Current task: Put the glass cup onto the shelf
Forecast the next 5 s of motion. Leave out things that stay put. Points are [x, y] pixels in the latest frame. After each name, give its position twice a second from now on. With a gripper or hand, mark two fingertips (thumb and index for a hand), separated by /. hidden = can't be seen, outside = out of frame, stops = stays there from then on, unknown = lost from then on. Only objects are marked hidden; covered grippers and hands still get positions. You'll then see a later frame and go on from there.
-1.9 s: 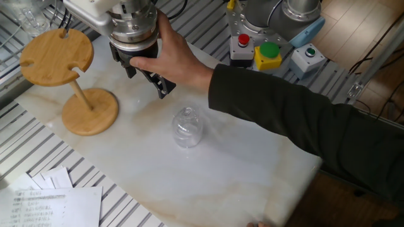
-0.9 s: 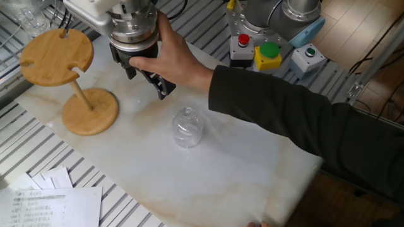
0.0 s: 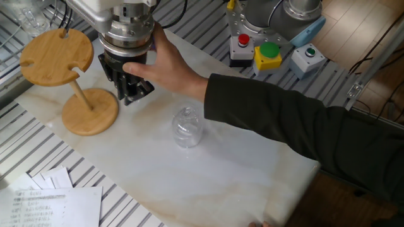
hand on the left: [124, 67]/[152, 21] [119, 64]/[150, 18] [122, 63]/[152, 18] [126, 61]/[153, 16] [172, 87]/[183, 48] [195, 125]/[193, 92] [194, 149]/[191, 114] [195, 150]/[193, 114] [195, 148]/[194, 111] stops
gripper: [127, 99]/[126, 99] [123, 97]/[123, 97] [130, 97]/[130, 97] [136, 96]/[135, 95] [143, 95]/[142, 95] [149, 96]/[149, 95] [148, 95]/[147, 95] [147, 96]/[147, 96] [146, 94]/[146, 94] [159, 99]/[144, 90] [172, 99]/[140, 85]

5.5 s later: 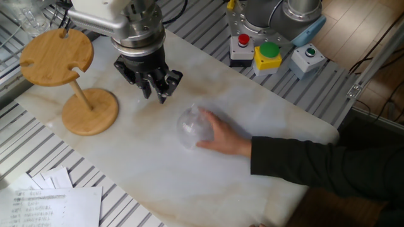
clear wine glass: [192, 127] [187, 140] [188, 139] [190, 139] [188, 138] stops
hand on the left: [197, 144]/[199, 109] [195, 157]/[189, 121] [195, 156]/[193, 120] [195, 157]/[193, 120] [193, 156]/[190, 119] [188, 155]/[185, 118] stops
gripper: [174, 98]/[138, 87] [180, 107]/[143, 98] [200, 122]/[163, 114] [206, 118]/[169, 111] [199, 113]/[162, 108] [196, 119]/[159, 115] [202, 124]/[166, 120] [200, 126]/[164, 122] [199, 128]/[163, 124] [200, 129]/[169, 126] [200, 129]/[174, 126]

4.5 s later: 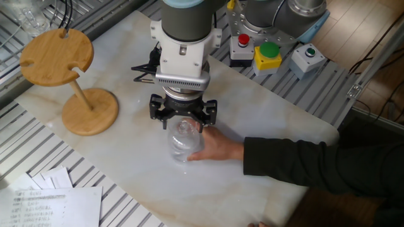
clear wine glass: [184, 139] [185, 139] [184, 136] [181, 131] [168, 119] [152, 107] [151, 112] [146, 120] [138, 118] [125, 111] [112, 103]
wooden glass rack: [71, 80] [71, 80] [71, 80] [71, 80] [71, 80] [71, 80] [71, 80] [71, 80] [77, 78] [107, 69] [138, 60]
hand on the left: [187, 158]/[186, 119] [189, 158]/[187, 119] [189, 157]/[188, 118] [191, 155]/[191, 123] [192, 155]/[188, 131] [192, 154]/[186, 135] [173, 143]/[167, 126] [102, 100]/[93, 80] [89, 98]/[85, 87] [113, 90]/[109, 79] [137, 83]/[134, 71]
gripper: [200, 129]/[169, 126] [200, 129]/[175, 126] [187, 126]/[186, 126] [185, 122]/[185, 122] [171, 106]/[170, 106] [152, 89]/[152, 89] [153, 98]/[152, 97] [148, 106]/[148, 106] [134, 99]/[133, 99] [115, 89]/[115, 89] [110, 88]/[110, 88]

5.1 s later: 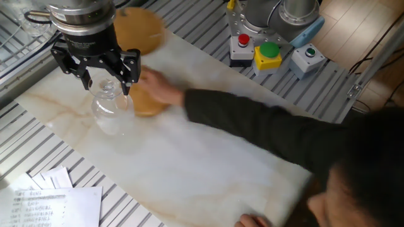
clear wine glass: [112, 103] [110, 100] [119, 95] [133, 89] [143, 84] [152, 80] [160, 80] [163, 79] [165, 77] [166, 75] [170, 73]
wooden glass rack: [138, 60] [180, 74] [189, 71] stops
hand on the left: [137, 83]/[134, 71] [175, 93]/[177, 85] [199, 108]/[198, 99] [220, 130]/[214, 121] [218, 129]/[212, 114] [216, 128]/[210, 109] [215, 128]/[209, 111] stops
gripper: [110, 88]/[110, 88] [108, 85]/[107, 85] [114, 81]/[113, 80] [131, 77]/[130, 77] [144, 71]/[143, 70] [153, 65]/[152, 65] [159, 64]/[159, 63] [162, 62]/[162, 62] [164, 60]/[164, 60] [166, 59]/[165, 59] [170, 58]/[170, 58]

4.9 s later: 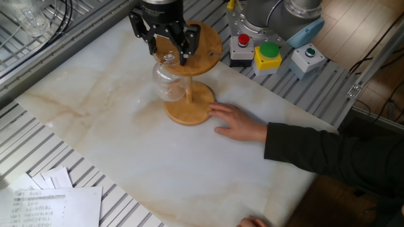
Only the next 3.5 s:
gripper: [170, 58]/[169, 58] [176, 59]/[167, 57] [183, 61]/[159, 55] [188, 61]/[154, 54] [189, 60]/[152, 54] [189, 60]/[152, 54] [179, 59]/[152, 54] [154, 64]/[153, 64]

